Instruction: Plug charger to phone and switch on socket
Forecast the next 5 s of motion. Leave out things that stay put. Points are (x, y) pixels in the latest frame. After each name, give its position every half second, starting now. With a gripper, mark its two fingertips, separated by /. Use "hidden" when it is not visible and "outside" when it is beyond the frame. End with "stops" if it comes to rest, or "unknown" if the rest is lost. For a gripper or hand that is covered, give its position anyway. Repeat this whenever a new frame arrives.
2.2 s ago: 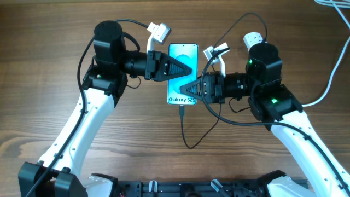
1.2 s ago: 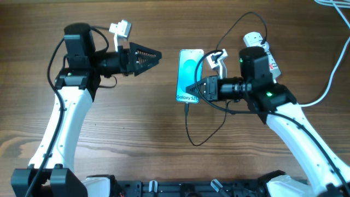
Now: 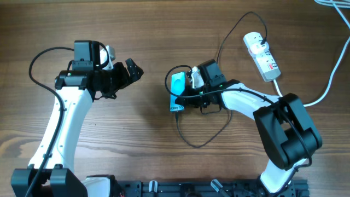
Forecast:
robot's right gripper: (177, 102)/(177, 102) (176, 103)/(179, 103) (176, 102)/(181, 103) (176, 102)/(176, 102) (171, 100)/(182, 102) (168, 97)/(183, 101) (169, 95)/(188, 102) (179, 94)/(202, 98) (231, 58)/(258, 62) (273, 52)/(299, 64) (273, 53)/(297, 64)

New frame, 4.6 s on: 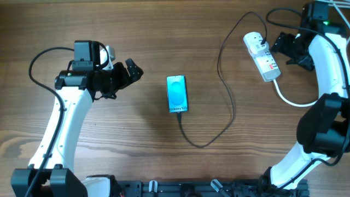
robot's right gripper: (277, 51)/(302, 63) (272, 55)/(295, 65) (273, 49)/(296, 60) (272, 53)/(294, 63) (271, 51)/(293, 62) (269, 52)/(290, 63) (269, 53)/(290, 64) (267, 54)/(288, 65) (272, 49)/(297, 55) (267, 50)/(292, 49) (269, 44)/(294, 43)

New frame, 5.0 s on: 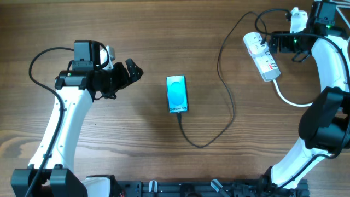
robot's left gripper: (121, 85)/(142, 73) (121, 85)/(142, 72) (121, 85)/(142, 73) (109, 85)/(132, 73) (126, 80)/(149, 74) (130, 94)/(152, 89) (130, 99)/(152, 96) (126, 108)/(148, 106) (122, 119)/(144, 117) (117, 116)/(140, 114) (109, 104)/(135, 107)

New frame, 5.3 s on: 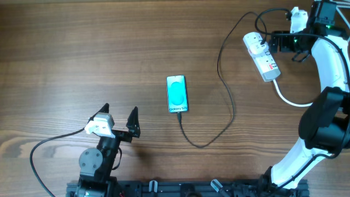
robot's right gripper: (269, 43)/(294, 42) (269, 43)/(294, 42) (269, 43)/(294, 42) (269, 43)/(294, 42) (276, 34)/(303, 32) (305, 13)/(347, 7) (291, 52)/(329, 48) (242, 74)/(269, 61) (225, 104)/(247, 90) (224, 122)/(245, 109) (224, 125)/(245, 114)

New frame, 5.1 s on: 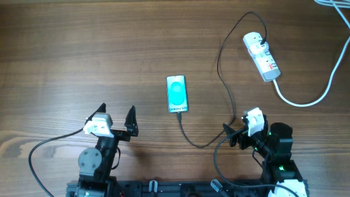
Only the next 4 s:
robot's right gripper: (224, 125)/(246, 113) (226, 117)/(250, 104) (227, 115)/(253, 100) (229, 115)/(255, 99) stops

